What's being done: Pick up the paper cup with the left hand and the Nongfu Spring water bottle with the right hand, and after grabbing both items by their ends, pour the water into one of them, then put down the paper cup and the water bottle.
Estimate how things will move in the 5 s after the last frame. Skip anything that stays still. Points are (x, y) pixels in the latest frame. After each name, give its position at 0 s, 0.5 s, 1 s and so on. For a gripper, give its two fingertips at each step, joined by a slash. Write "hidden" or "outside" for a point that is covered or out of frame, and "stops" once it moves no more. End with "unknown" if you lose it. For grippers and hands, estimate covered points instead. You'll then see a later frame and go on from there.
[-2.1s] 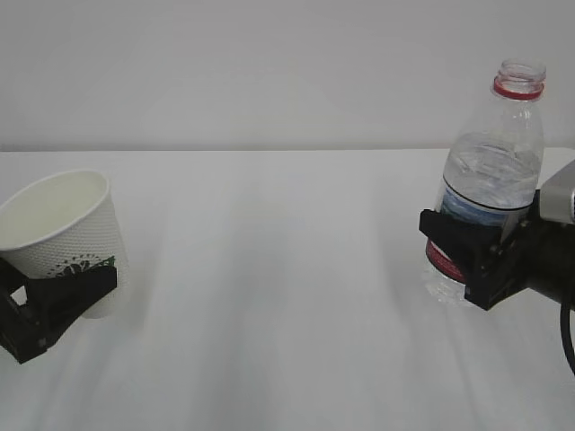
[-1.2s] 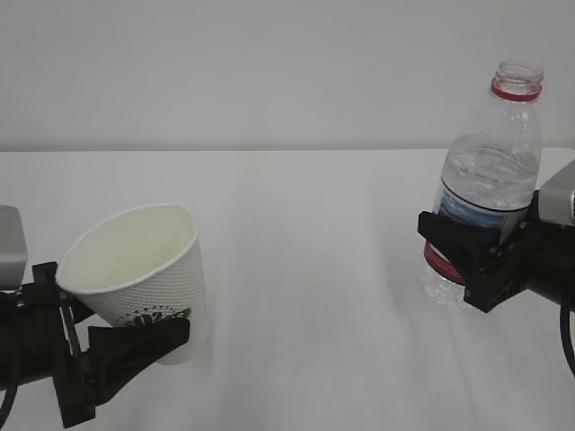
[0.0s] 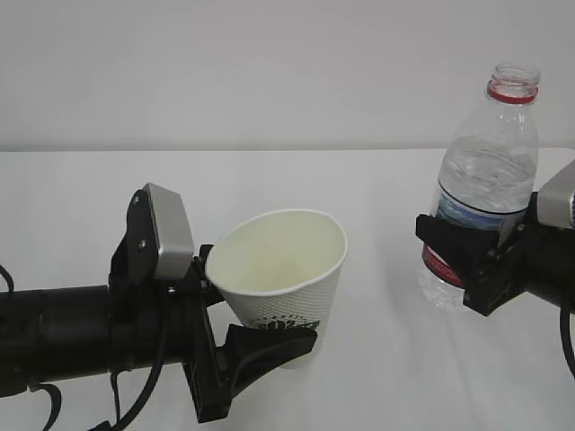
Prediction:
white paper cup with green logo: (280, 282) (285, 299) (287, 308) (288, 306) (289, 306) (290, 313) (286, 304) (281, 287) (277, 277) (275, 272) (274, 269)
clear plastic water bottle with red neck ring: (481, 192) (468, 193) (452, 181) (408, 178) (372, 175) (372, 174) (374, 166) (374, 148) (370, 120) stops
robot's left gripper: (282, 281)/(307, 332) (287, 295)/(309, 351) (290, 303)/(310, 362) (290, 303)/(310, 361) (294, 300)/(313, 360) (293, 308)/(311, 369) (289, 301)/(309, 358) (282, 283)/(306, 335) (279, 277)/(304, 325) (276, 270)/(302, 315) (276, 269)/(302, 315)
robot's right gripper: (418, 227)/(448, 204) (408, 232)/(436, 205) (393, 221)/(418, 190) (351, 207)/(372, 170) (336, 213)/(353, 170) (340, 207)/(356, 162) (347, 196)/(361, 150) (351, 175)/(366, 128) (349, 143)/(365, 95) stops

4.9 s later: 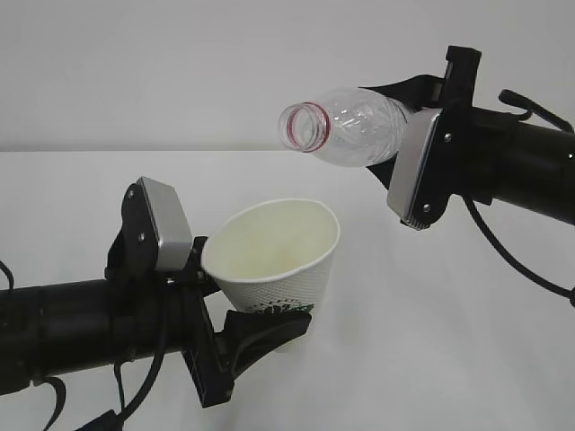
white paper cup with green logo: (274, 269) (273, 268) (270, 262) (267, 257) (265, 254) (266, 254) (266, 255) (267, 256) (267, 256) (267, 256) (270, 261)
clear plastic water bottle with red neck ring: (370, 123) (369, 123) (368, 115) (367, 116) (366, 119) (366, 119) (367, 118) (368, 117) (368, 117) (369, 112) (369, 111)
robot's left gripper: (276, 269)/(302, 315) (276, 269)/(302, 314) (272, 263)/(299, 305) (270, 260)/(298, 301) (267, 255)/(295, 295) (266, 254)/(295, 294) (266, 254)/(295, 294) (267, 256)/(296, 296) (267, 256)/(296, 296) (267, 256)/(296, 296) (271, 261)/(298, 304)
robot's right gripper: (351, 144)/(362, 96) (353, 140)/(362, 92) (353, 128)/(361, 80) (357, 128)/(362, 80) (358, 129)/(362, 82) (360, 128)/(362, 81) (364, 123)/(366, 75) (365, 124)/(367, 77) (365, 124)/(367, 77) (366, 121)/(367, 74) (366, 118)/(368, 70)

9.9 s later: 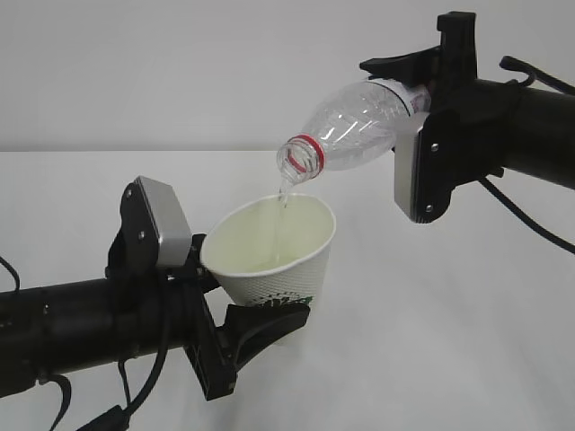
robot's right gripper: (367, 117)/(367, 70) (367, 116)/(367, 69) (367, 116)/(367, 69) (367, 116)/(367, 69) (367, 114)/(367, 67) (367, 114)/(367, 67) (367, 107)/(368, 60) stops

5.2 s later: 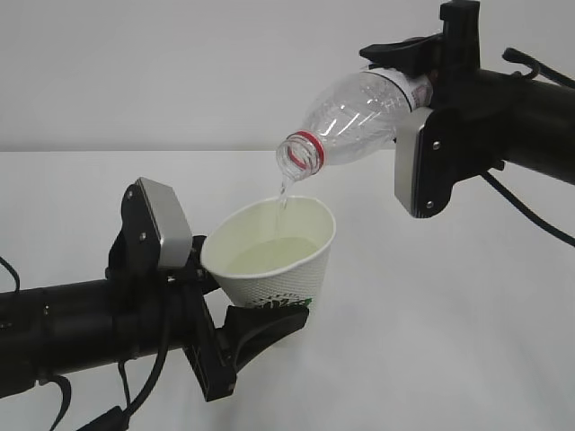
clear plastic water bottle with red neck ring: (371, 105) (371, 105) (371, 105) (371, 100) (372, 91) (374, 84) (378, 79) (383, 74) (385, 65) (387, 57) (391, 49)
robot's right gripper: (367, 104)/(368, 57) (367, 104)/(367, 56) (367, 103)/(367, 56) (365, 103)/(368, 55) (362, 100)/(369, 50) (360, 100)/(371, 49) (358, 100)/(373, 49) (356, 99)/(375, 50) (354, 98)/(377, 51) (353, 96)/(378, 53) (352, 94)/(379, 56)

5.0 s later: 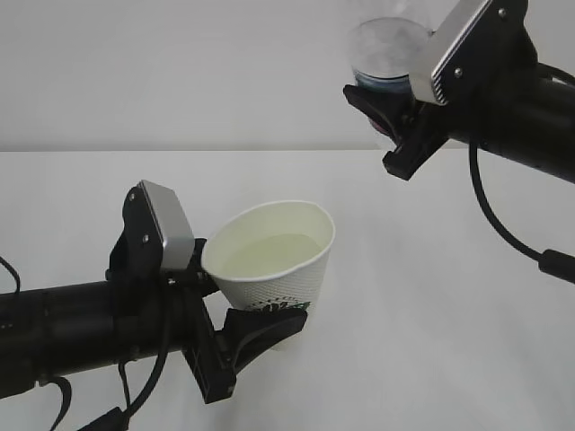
clear plastic water bottle with red neck ring: (391, 49) (393, 48) (395, 46) (397, 48) (398, 49) (400, 51) (399, 51) (408, 50) (424, 48) (442, 44) (480, 43)
robot's right gripper: (352, 94)/(379, 56) (351, 92)/(380, 58) (350, 90)/(381, 60) (350, 87)/(381, 62) (350, 86)/(381, 63) (351, 84)/(380, 65) (351, 84)/(379, 66) (360, 83)/(389, 68) (379, 80)/(409, 66) (394, 73)/(426, 62) (438, 69)/(471, 60)

